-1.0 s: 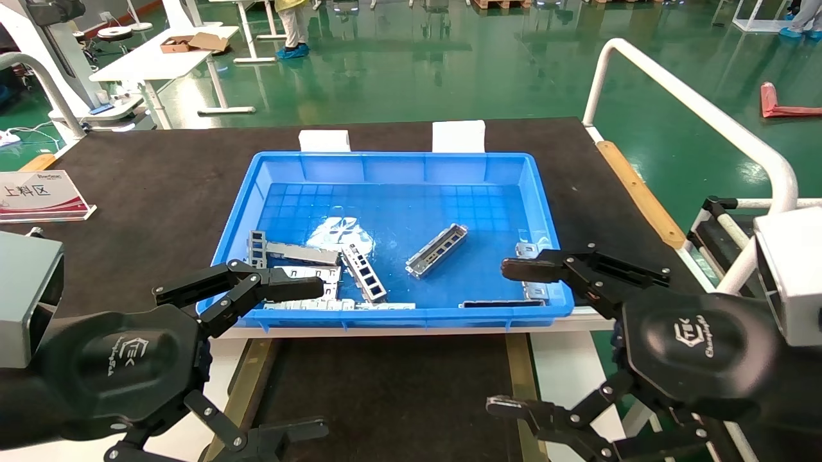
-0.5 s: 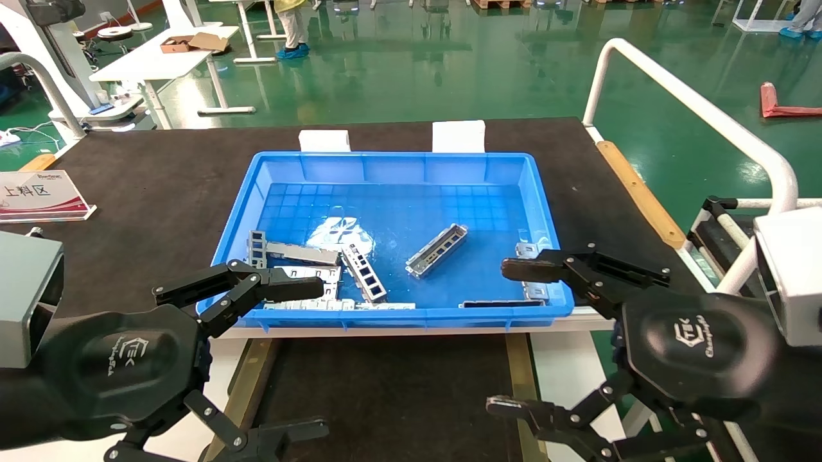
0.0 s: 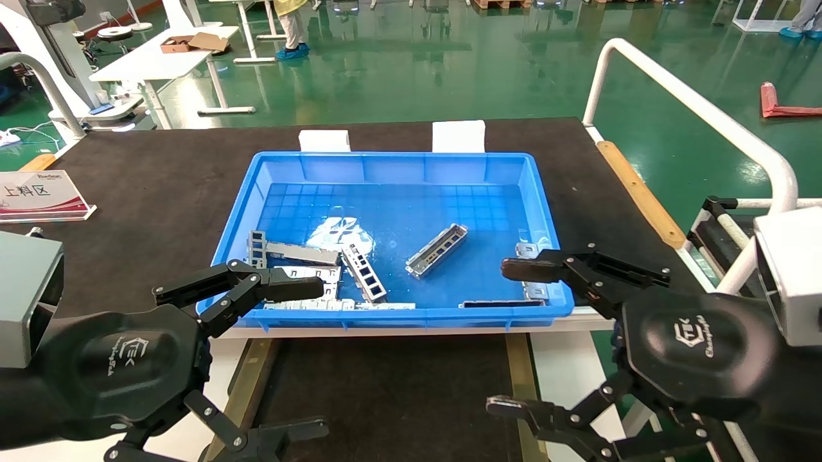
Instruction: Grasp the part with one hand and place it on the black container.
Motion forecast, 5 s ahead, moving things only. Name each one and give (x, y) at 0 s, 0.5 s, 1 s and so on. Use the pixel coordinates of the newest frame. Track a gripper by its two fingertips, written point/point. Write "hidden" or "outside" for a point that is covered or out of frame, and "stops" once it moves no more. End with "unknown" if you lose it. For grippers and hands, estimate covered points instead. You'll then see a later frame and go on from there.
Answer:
gray metal slotted part: (437, 250) (437, 250) (437, 250) (437, 250) (437, 250) (437, 250) (437, 250) (437, 250) (437, 250) (445, 237) (456, 220)
robot's left gripper: (282, 409)/(287, 288) (281, 406)/(285, 287) (311, 358)/(302, 263) (380, 299)/(358, 235) (423, 252)/(396, 205) (439, 243)/(409, 206) (428, 254)/(398, 221) (427, 257)/(396, 227) (431, 257)/(406, 234) (425, 255)/(412, 244) (428, 236)/(420, 229)
robot's right gripper: (517, 394)/(524, 287) (517, 394)/(524, 287) (517, 394)/(524, 287) (517, 394)/(524, 287) (517, 394)/(524, 287) (517, 394)/(524, 287) (517, 394)/(524, 287) (516, 393)/(523, 287) (509, 380)/(516, 294) (500, 355)/(504, 312) (498, 338)/(499, 326)

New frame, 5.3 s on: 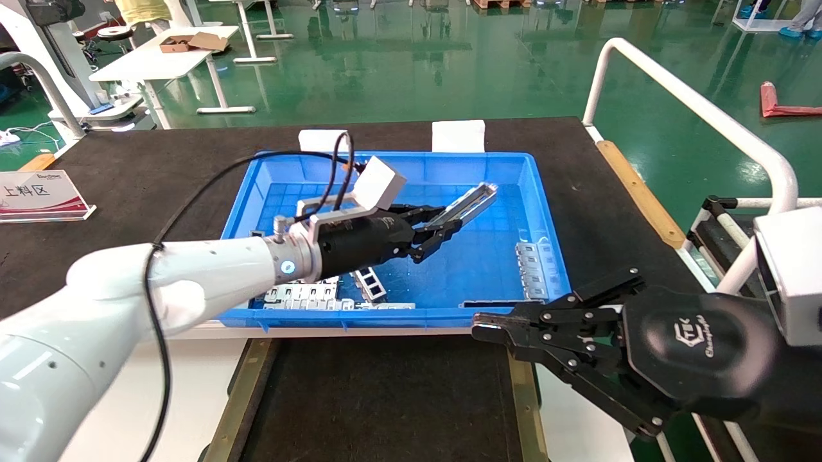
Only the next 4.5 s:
gray metal slotted part: (462, 210) (462, 235) (453, 320) (441, 418) (419, 407) (414, 381) stops
robot's left gripper: (442, 217)/(434, 210) (439, 231)/(431, 221) (424, 324)/(417, 311) (412, 416)/(404, 404) (401, 415)/(392, 410) (400, 389)/(390, 390) (400, 378)/(391, 380) (400, 384)/(390, 387) (402, 387)/(390, 390) (407, 394)/(384, 391)
robot's right gripper: (498, 335)/(499, 329) (498, 335)/(499, 330) (498, 335)/(499, 330) (498, 335)/(499, 330) (498, 335)/(499, 330) (498, 335)/(499, 330) (498, 335)/(499, 330) (498, 335)/(499, 330) (498, 339)/(499, 326) (500, 358)/(505, 310)

